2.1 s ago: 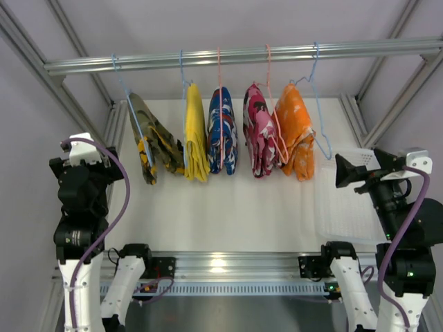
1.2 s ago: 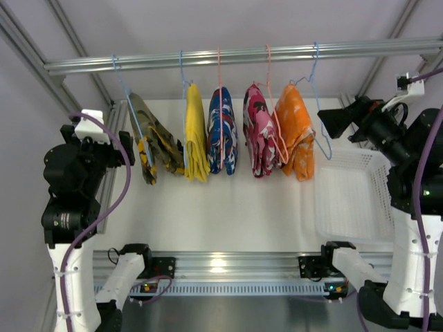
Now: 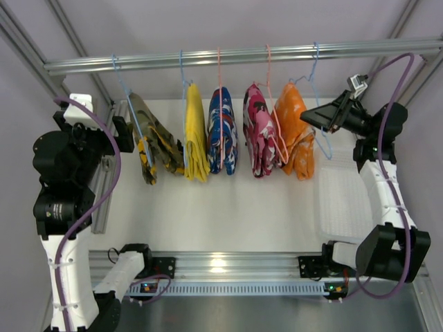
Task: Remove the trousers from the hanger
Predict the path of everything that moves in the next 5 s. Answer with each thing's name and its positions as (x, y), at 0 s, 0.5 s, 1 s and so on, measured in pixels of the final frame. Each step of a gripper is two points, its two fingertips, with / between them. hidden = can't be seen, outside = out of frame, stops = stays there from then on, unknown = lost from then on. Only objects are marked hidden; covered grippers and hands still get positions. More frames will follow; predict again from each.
orange patterned trousers: (295, 131) (292, 128) (295, 122) (305, 116) (296, 122) (296, 126) (294, 133) (293, 139) (289, 140) (281, 148) (280, 155)
light blue wire hanger: (312, 105) (312, 103) (320, 98) (335, 102) (328, 116) (325, 124) (322, 137) (321, 140) (318, 133) (311, 121) (305, 119)
robot's left gripper: (98, 120)/(132, 123) (100, 120)/(134, 123) (99, 116)/(133, 119) (123, 104)/(152, 112) (181, 87)/(191, 98) (269, 96)/(275, 107) (311, 124)/(318, 133) (337, 126)/(344, 134) (347, 133)/(347, 133) (339, 133)/(339, 133) (332, 130)/(332, 130)
robot's right gripper: (301, 114)/(300, 117) (303, 110)/(303, 110) (314, 102)/(313, 102) (325, 113)/(324, 113) (321, 132)/(321, 132) (318, 143)/(318, 142) (314, 155)/(314, 155) (312, 158)/(312, 157) (312, 155)/(313, 152) (324, 152)/(352, 138) (330, 160)/(360, 153)

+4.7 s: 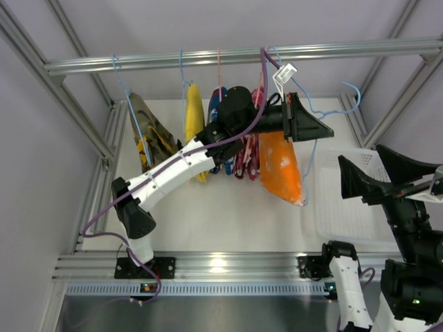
orange patterned trousers: (280, 155) (279, 155) (279, 148) (280, 144) (280, 142) (280, 141) (281, 139) (285, 142) (297, 149) (328, 156) (381, 160)
light blue wire hanger: (307, 121) (305, 118) (303, 108) (303, 104) (303, 101) (304, 99) (305, 97) (299, 99) (289, 111) (305, 138) (300, 146)
robot's left gripper: (333, 131)/(333, 132) (332, 125)/(332, 125) (328, 107)/(328, 107) (330, 102)/(330, 102) (331, 97)/(331, 97) (333, 96)/(333, 96) (333, 92)/(333, 92) (327, 104)/(327, 103) (310, 123)/(310, 124) (328, 153)/(328, 153) (325, 167)/(325, 167)
robot's right gripper: (343, 153)/(379, 143) (321, 176)/(349, 166) (301, 201)/(323, 179) (290, 189)/(308, 169) (287, 180)/(306, 159) (287, 175)/(306, 155) (288, 161)/(305, 144) (303, 147)/(304, 146) (331, 141)/(332, 140) (371, 138)/(373, 137) (438, 143)/(441, 143)

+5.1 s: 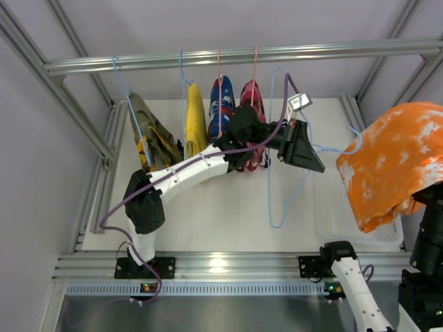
orange patterned trousers: (395, 161) (381, 171) (352, 192) (347, 193) stops
light blue wire hanger: (297, 147) (296, 138) (297, 133) (301, 126) (311, 125) (317, 131) (322, 141) (334, 146) (332, 134) (329, 104) (321, 93)
robot's left gripper: (324, 170)/(324, 170) (325, 163)/(325, 163) (324, 158)/(324, 158) (326, 153)/(326, 153) (338, 149)/(338, 149) (342, 155)/(342, 156) (344, 149)/(331, 159) (318, 143)/(303, 161) (282, 118)/(273, 143) (249, 100)/(247, 124) (213, 92)/(219, 100)
robot's right gripper: outside (403, 148)/(405, 148) (358, 177)/(360, 177) (355, 172)/(387, 170) (317, 183)/(339, 164) (296, 182)/(302, 167) (301, 170)/(301, 170) (318, 170)/(318, 170) (317, 146)/(318, 146) (315, 111)/(316, 111) (308, 103)/(308, 103)

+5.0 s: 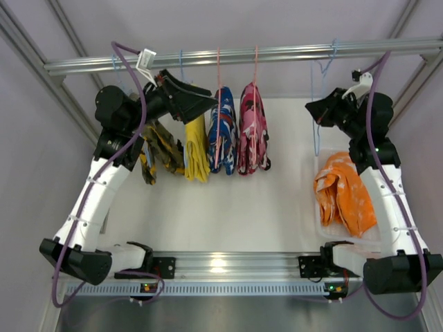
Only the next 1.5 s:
robot's left gripper: (211, 92)/(217, 99) (180, 101)/(197, 109) (115, 120)/(148, 122) unknown
robot's right gripper: (307, 104)/(308, 105) (304, 123)/(324, 119) (316, 149)/(347, 137) unknown

